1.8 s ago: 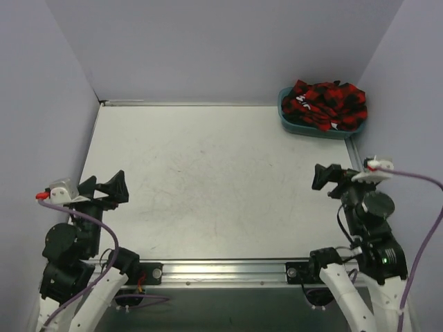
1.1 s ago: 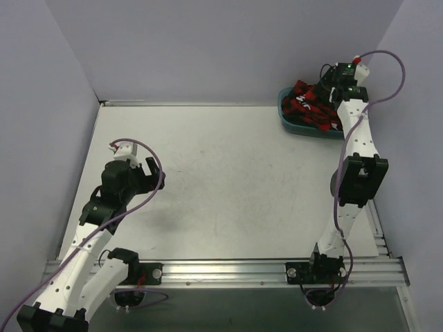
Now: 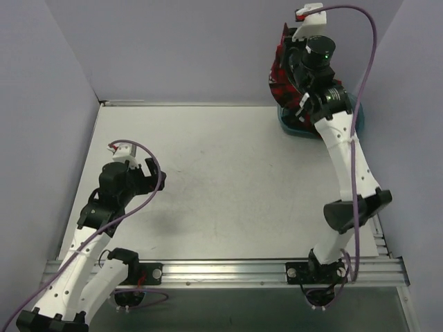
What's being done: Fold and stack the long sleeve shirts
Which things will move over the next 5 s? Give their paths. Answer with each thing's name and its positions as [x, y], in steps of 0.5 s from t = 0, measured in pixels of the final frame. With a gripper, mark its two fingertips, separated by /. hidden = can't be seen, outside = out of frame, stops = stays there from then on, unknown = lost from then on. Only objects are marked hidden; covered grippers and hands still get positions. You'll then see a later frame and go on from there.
red and black plaid shirt: [305, 86] [228, 123] [218, 172] [225, 182] [227, 181] [227, 181] [227, 181] [221, 179] [213, 175] [210, 174] [217, 176]
robot's left gripper: [143, 177]/[165, 174] [145, 176]/[167, 174] [155, 175]/[174, 177] [166, 192]/[185, 188] [204, 200]/[224, 208] [225, 186]/[242, 197] [235, 180]/[245, 187] [229, 168]/[229, 168] [177, 116]/[177, 116] [168, 79]/[169, 80] [157, 69]/[173, 80]
robot's right gripper: [287, 42]/[287, 42] [225, 45]/[226, 44] [254, 89]/[258, 88] [265, 149]/[287, 147] [259, 201]/[276, 204] [251, 197]/[264, 203] [248, 196]/[259, 204] [250, 203]/[251, 204] [260, 209]/[260, 209] [272, 215]/[272, 215] [282, 196]/[299, 201]

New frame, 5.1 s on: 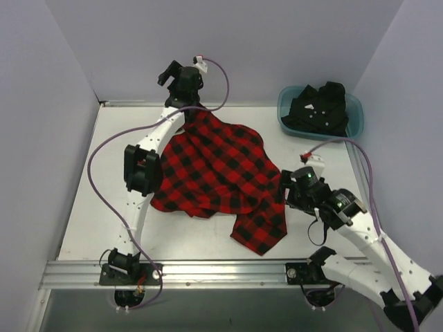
red and black plaid shirt: [218, 176] [213, 174] [212, 173] [213, 173] [215, 173] [214, 177] [213, 180] [207, 182] [201, 183] [203, 184] [208, 186]
robot's left gripper: [159, 74]/[176, 85] [127, 134]/[150, 129] [139, 191]/[160, 181] [152, 193]/[169, 188] [153, 188]/[165, 184] [143, 181]/[162, 177] [174, 192]/[196, 193] [151, 209]/[169, 198] [143, 194]/[161, 182] [146, 199]/[164, 187] [146, 194]/[164, 182]
robot's right gripper: [277, 195]/[297, 198] [225, 213]/[239, 203] [209, 209]/[217, 197] [205, 209]/[207, 206] [207, 192]/[207, 192] [220, 235]/[225, 226] [275, 192]/[291, 195] [273, 197]/[287, 200] [260, 173]/[272, 174] [276, 180]/[276, 180] [282, 187]/[293, 190]

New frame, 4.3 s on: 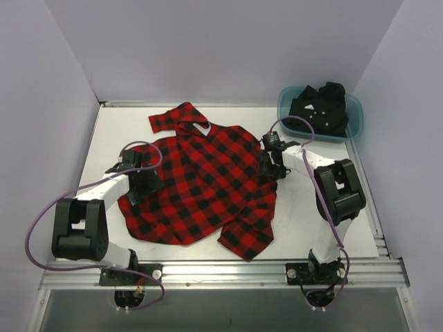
red and black plaid shirt: [201, 183] [205, 185] [209, 187] [208, 186] [207, 185] [207, 185] [206, 185] [206, 175] stops
robot's left gripper: [146, 201]/[164, 189] [148, 196]/[166, 184] [143, 163]/[163, 153] [146, 161]/[164, 152] [133, 157]/[150, 145] [153, 172]/[175, 165] [146, 209]/[166, 198] [144, 178]/[163, 168] [140, 210]/[158, 197] [151, 217]/[163, 210] [154, 210]/[156, 209]
robot's right gripper: [264, 176]/[273, 177] [293, 199]/[294, 199] [261, 144]/[273, 145] [241, 147]/[250, 148] [257, 143]/[267, 147] [243, 168]/[258, 168] [254, 200]/[269, 200] [251, 182]/[264, 184] [262, 195]/[277, 196] [266, 206]/[281, 206] [273, 204]/[287, 207]

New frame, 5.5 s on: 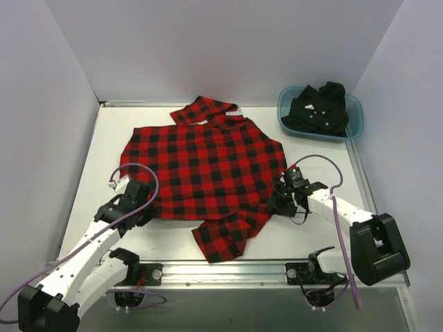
red and black plaid shirt: [205, 174] [204, 174] [204, 172] [204, 172] [204, 171] [204, 171] [204, 171] [204, 169] [203, 165] stops
robot's left gripper: [153, 215]/[154, 214] [151, 221]/[153, 220] [148, 214]/[150, 213] [144, 202]/[146, 201] [142, 196]/[149, 191] [132, 197]/[152, 184] [161, 201]/[183, 198] [164, 206]/[187, 204] [167, 207]/[188, 206] [175, 210]/[196, 209] [173, 209]/[195, 208]
robot's right gripper: [267, 209]/[277, 213] [276, 212]/[276, 212] [278, 192]/[278, 192] [271, 183]/[271, 183] [269, 177]/[275, 178] [254, 191]/[271, 190] [235, 231]/[250, 227] [238, 220]/[238, 220] [222, 158]/[235, 157] [244, 208]/[259, 206] [237, 218]/[241, 218]

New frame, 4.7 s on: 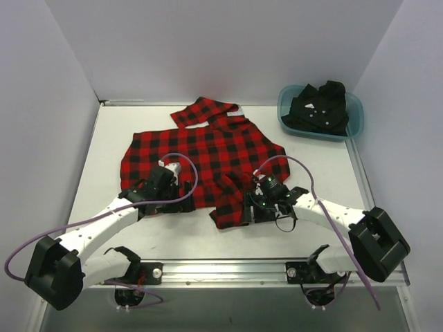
robot's left gripper: [174, 209]/[195, 209] [171, 207]/[193, 207] [156, 201]/[179, 197] [145, 206]/[164, 194] [139, 210]/[157, 196] [131, 212]/[146, 195] [133, 203]/[151, 188] [139, 213]/[154, 197] [133, 207]/[151, 193] [142, 181]/[165, 178] [143, 180]/[166, 177]
robot's right gripper: [241, 222]/[254, 221] [242, 211]/[242, 211] [239, 140]/[243, 139] [263, 163]/[276, 163] [274, 184]/[280, 187] [276, 188]/[279, 191] [267, 186]/[273, 189] [265, 192]/[270, 197] [273, 177]/[283, 182] [263, 150]/[272, 154] [260, 154]/[265, 157]

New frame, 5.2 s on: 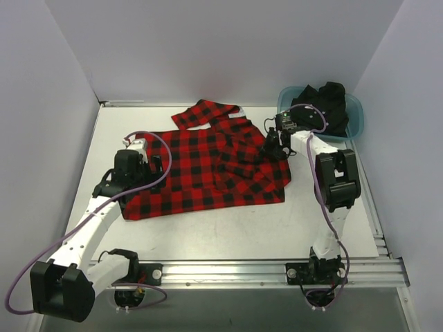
robot's left gripper: [143, 180]/[166, 178] [143, 180]/[166, 177] [144, 181]/[167, 179] [189, 184]/[208, 199] [200, 189]/[211, 199] [200, 194]/[209, 202] [202, 194]/[204, 195] [175, 165]/[177, 166] [161, 179]/[163, 180] [154, 183]/[159, 185] [137, 176]/[162, 182]
robot's right gripper: [260, 153]/[261, 154] [228, 159]/[228, 159] [203, 182]/[213, 175] [263, 178]/[280, 179] [269, 187]/[286, 190] [269, 189]/[285, 193] [269, 190]/[285, 194] [268, 190]/[284, 194] [263, 191]/[278, 195] [257, 186]/[271, 189] [249, 177]/[263, 180]

